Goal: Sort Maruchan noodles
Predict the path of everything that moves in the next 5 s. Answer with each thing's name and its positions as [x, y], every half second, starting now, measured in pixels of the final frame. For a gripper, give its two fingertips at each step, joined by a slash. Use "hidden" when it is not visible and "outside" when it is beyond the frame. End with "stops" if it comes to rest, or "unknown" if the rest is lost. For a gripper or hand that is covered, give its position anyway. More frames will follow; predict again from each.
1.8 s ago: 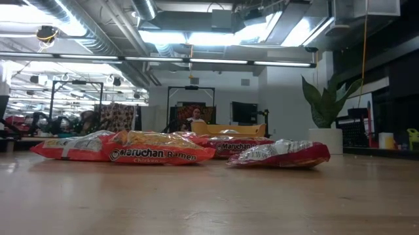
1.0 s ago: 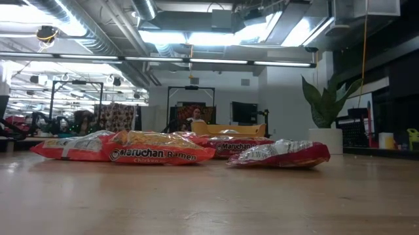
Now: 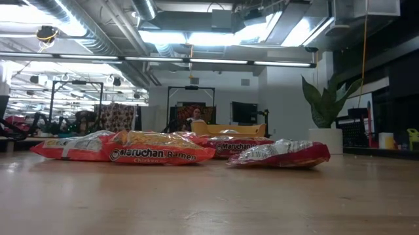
robot's right gripper: outside outside/[19, 7] outside/[34, 38] outside/[37, 79] outside outside outside outside outside outside outside

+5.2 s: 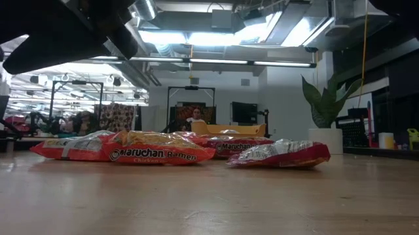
robot's right gripper: outside/[3, 69] outside/[14, 86] outside/[5, 104] outside outside outside outside outside outside [6, 50]/[39, 65] [19, 54]/[47, 67]

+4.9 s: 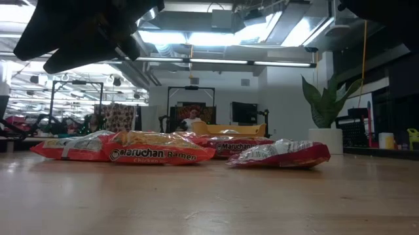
robot's left gripper: outside outside [25, 27]/[25, 27] [58, 6]/[58, 6] [95, 11]/[95, 11] [122, 81]/[122, 81] [125, 111]/[125, 103] [113, 149]/[113, 144] [111, 161]/[112, 158] [115, 161]/[116, 157] [123, 158]/[124, 154]
robot's right gripper: [18, 57]/[47, 70] [54, 37]/[75, 51] [138, 40]/[147, 48] [253, 23]/[254, 28] [250, 56]/[258, 69] [210, 104]/[225, 117] [194, 121]/[223, 142] [184, 136]/[215, 157] [165, 129]/[195, 157] [160, 124]/[188, 150] [152, 127]/[177, 152]

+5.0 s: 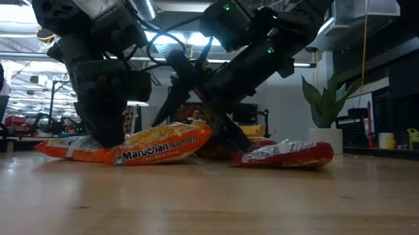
orange chicken ramen packet: [160, 144] [159, 144] [151, 97] [184, 91] [220, 100] [229, 107] [232, 116] [236, 127] stops
robot's left gripper: [123, 158]/[124, 154] [121, 153]/[122, 148] [126, 61]/[126, 49] [138, 22]/[138, 11] [140, 30]/[140, 20] [146, 44]/[147, 36] [146, 46]/[148, 38] [144, 50]/[146, 43] [103, 89]/[104, 83] [92, 119]/[93, 113] [125, 82]/[126, 76]
robot's right gripper: [152, 127]/[177, 152] [154, 136]/[169, 152] [134, 84]/[141, 95] [184, 78]/[187, 83] [217, 93]/[221, 96] [228, 103]/[232, 106] [227, 113]/[231, 115] [234, 114]/[247, 119] [226, 83]/[236, 88] [190, 93]/[198, 96] [184, 129]/[187, 121]

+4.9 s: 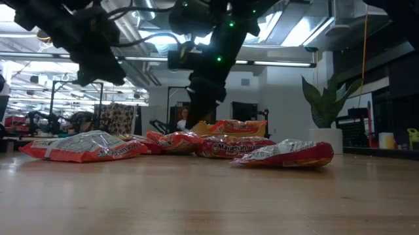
red ramen packet: [134, 144] [135, 144] [136, 144] [136, 144] [136, 144] [136, 144] [134, 144] [131, 143] [127, 142] [122, 143] [122, 143]
robot's left gripper: [124, 81]/[126, 75] [123, 85]/[124, 79] [123, 85]/[125, 79] [123, 85]/[125, 79] [125, 86]/[126, 81] [155, 112]/[157, 110] [161, 132]/[162, 131] [152, 149]/[154, 148] [148, 151]/[149, 150] [149, 155]/[151, 154] [149, 155]/[151, 154]
robot's right gripper: [188, 128]/[190, 122] [178, 149]/[183, 132] [175, 140]/[180, 129] [174, 131]/[175, 130] [171, 86]/[172, 86] [189, 80]/[197, 86] [198, 115]/[210, 121] [194, 128]/[207, 134] [178, 123]/[178, 118] [179, 133]/[178, 124] [181, 147]/[181, 129]

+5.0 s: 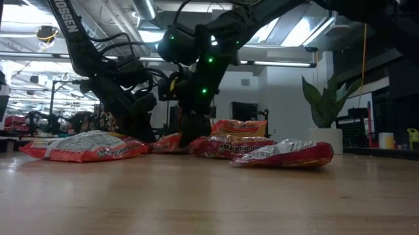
orange ramen packet: [178, 144] [175, 144] [173, 144] [161, 115] [168, 96] [194, 100] [201, 101] [208, 102] [212, 104] [210, 109] [209, 113]
robot's left gripper: [149, 155]/[151, 154] [150, 155]/[151, 153] [148, 144]/[149, 142] [148, 99]/[149, 97] [146, 82]/[147, 79] [145, 79]/[146, 76] [144, 81]/[145, 78] stops
robot's right gripper: [181, 147]/[181, 129] [181, 158]/[180, 140] [185, 149]/[185, 143] [174, 133]/[174, 133] [171, 68]/[171, 68] [205, 83]/[205, 83] [213, 76]/[213, 76] [215, 81]/[215, 81] [214, 82]/[214, 82] [213, 84]/[213, 84] [208, 93]/[208, 93]

